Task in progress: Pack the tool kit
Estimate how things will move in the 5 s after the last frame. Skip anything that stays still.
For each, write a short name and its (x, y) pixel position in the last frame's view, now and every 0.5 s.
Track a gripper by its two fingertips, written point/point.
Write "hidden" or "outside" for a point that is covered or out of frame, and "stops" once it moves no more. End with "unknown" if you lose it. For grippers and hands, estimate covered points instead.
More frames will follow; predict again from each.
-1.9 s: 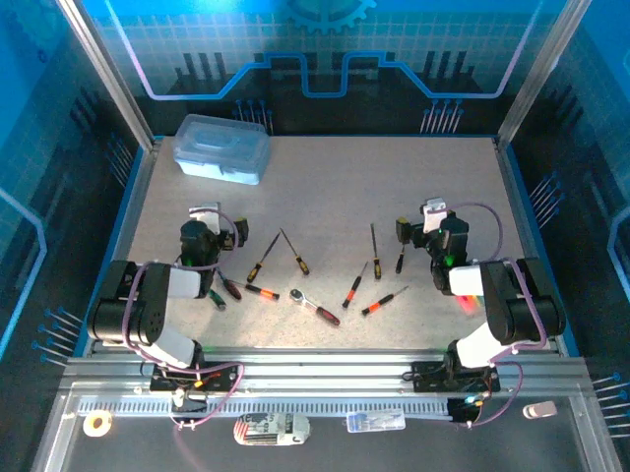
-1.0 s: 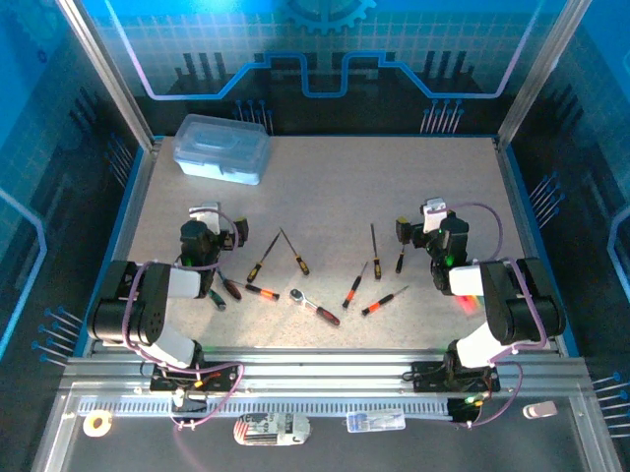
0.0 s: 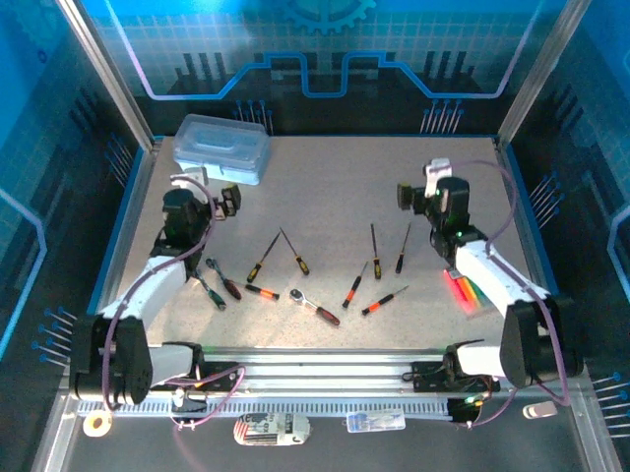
blue plastic toolbox with clear lid: (222, 149) (222, 149) (222, 149) (222, 149) (222, 149) (222, 149) (223, 155) (285, 174) (304, 186) (320, 195) (322, 190)
robot's left gripper: (196, 188)/(231, 186) (187, 189)/(212, 168) (166, 153)/(187, 133) (166, 147)/(188, 129) (170, 156)/(193, 140) (167, 146)/(190, 132) (174, 162)/(194, 148) (238, 186)/(257, 171) (262, 200)/(286, 186) (262, 147)/(286, 137) (278, 167)/(301, 161)
robot's right gripper: (407, 185)/(444, 182) (402, 192)/(428, 199) (388, 201)/(409, 207) (383, 197)/(404, 202) (373, 198)/(394, 202) (373, 197)/(394, 200) (374, 196)/(395, 199) (372, 200)/(393, 203) (363, 209)/(376, 210) (348, 220)/(360, 220) (349, 202)/(360, 204)

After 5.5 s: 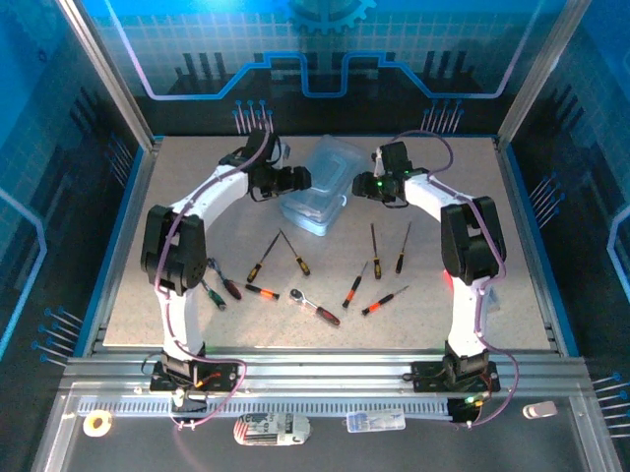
blue plastic toolbox with clear lid: (324, 185) (324, 191) stops
robot's left gripper: (285, 190)/(308, 185) (295, 204)/(319, 200) (298, 197)/(325, 194) (282, 176)/(314, 172) (273, 171)/(305, 166) (285, 177)/(317, 173) (292, 189)/(324, 187) (293, 183)/(325, 182) (298, 187)/(330, 187) (299, 191)/(329, 192) (299, 190)/(323, 190)
robot's right gripper: (354, 189)/(368, 192) (353, 189)/(369, 192) (362, 186)/(378, 190) (371, 191)/(387, 195) (375, 192)/(391, 197) (370, 196)/(384, 202) (359, 217)/(371, 222) (357, 220)/(369, 225) (354, 221)/(367, 226) (357, 219)/(370, 224) (357, 210)/(368, 216)

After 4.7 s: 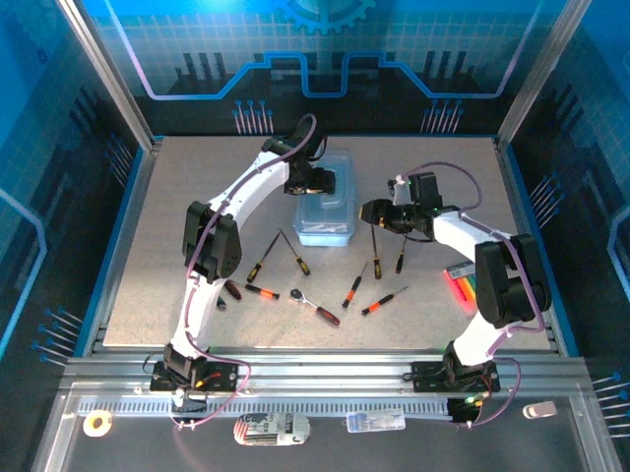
robot's right gripper: (361, 215)/(374, 220) (355, 206)/(366, 214) (357, 191)/(364, 200) (353, 192)/(358, 201) (350, 192)/(355, 202) (349, 189)/(353, 200) (350, 188)/(352, 200) (349, 190)/(350, 201) (354, 187)/(353, 198) (359, 188)/(358, 200) (364, 184)/(365, 195)

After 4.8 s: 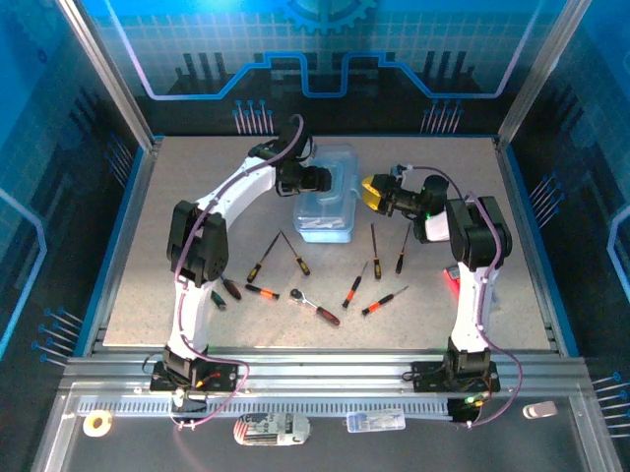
blue plastic toolbox with clear lid: (327, 194) (325, 194) (326, 193) (328, 191) (332, 187) (331, 184) (332, 180) (331, 179) (329, 178) (325, 178) (318, 179)
robot's left gripper: (300, 188)/(323, 188) (299, 187)/(322, 187) (301, 187)/(324, 185) (301, 188)/(322, 182) (305, 182)/(323, 174) (300, 178)/(323, 167) (283, 177)/(303, 163) (263, 185)/(278, 165) (262, 186)/(274, 164) (265, 185)/(275, 162) (261, 180)/(273, 159)
robot's right gripper: (363, 183)/(361, 193) (377, 170)/(385, 179) (365, 190)/(376, 198) (360, 186)/(371, 195) (346, 176)/(354, 185) (345, 173)/(350, 182) (336, 162)/(342, 170) (316, 157)/(325, 163) (301, 158)/(311, 164) (288, 161)/(301, 165) (295, 161)/(308, 166)

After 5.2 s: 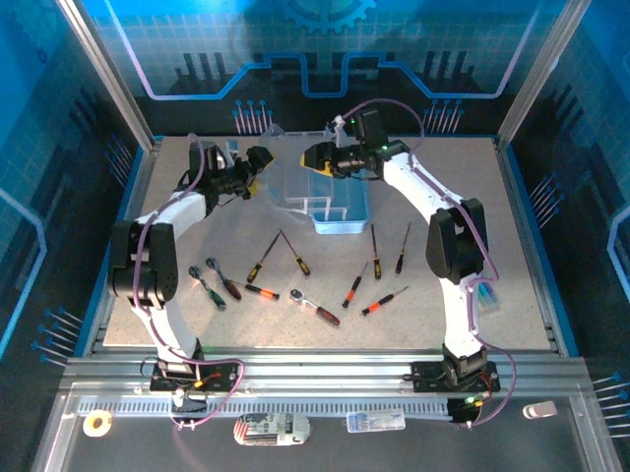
robot's left gripper: (263, 180)/(274, 159) (263, 183)/(277, 166) (259, 181)/(274, 165) (252, 187)/(267, 170) (247, 191)/(262, 173) (214, 176)/(236, 154) (200, 245)/(221, 221) (197, 290)/(214, 272) (199, 289)/(208, 280) (196, 279)/(204, 271) (198, 286)/(207, 276)
robot's right gripper: (302, 164)/(314, 170) (350, 155)/(363, 162) (357, 185)/(372, 190) (357, 200)/(370, 204) (357, 203)/(370, 206) (357, 191)/(372, 194) (364, 202)/(381, 202) (350, 234)/(361, 232) (348, 237)/(358, 236) stops

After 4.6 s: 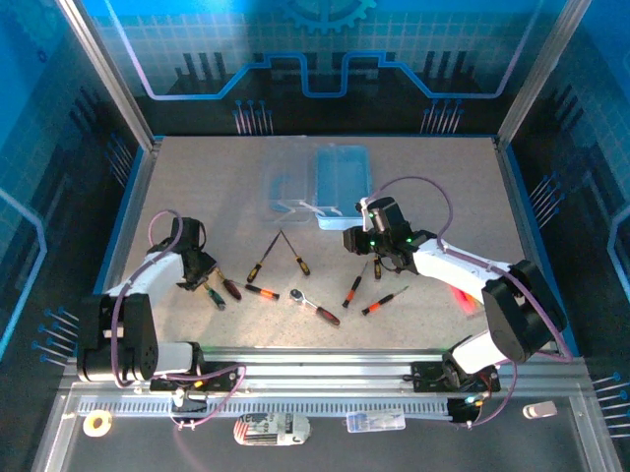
green-handled ratchet wrench: (208, 288) (207, 286) (206, 284) (207, 269) (222, 241) (248, 233) (261, 237) (274, 242) (277, 243) (280, 244) (303, 224)
robot's left gripper: (196, 280)/(205, 270) (198, 286)/(206, 277) (198, 284)/(200, 282) (195, 274)/(197, 272) (216, 228)/(217, 226) (253, 220)/(254, 220) (267, 229)/(268, 229) (273, 235)/(274, 234) (274, 234)/(276, 233) (246, 232)/(269, 216) (222, 272)/(243, 250)
robot's right gripper: (347, 237)/(357, 235) (345, 238)/(356, 236) (346, 237)/(357, 235) (346, 236)/(358, 234) (340, 234)/(355, 231) (319, 232)/(333, 227) (278, 249)/(292, 241) (275, 257)/(286, 252) (280, 255)/(282, 255) (284, 261)/(286, 260) (306, 236)/(309, 235)

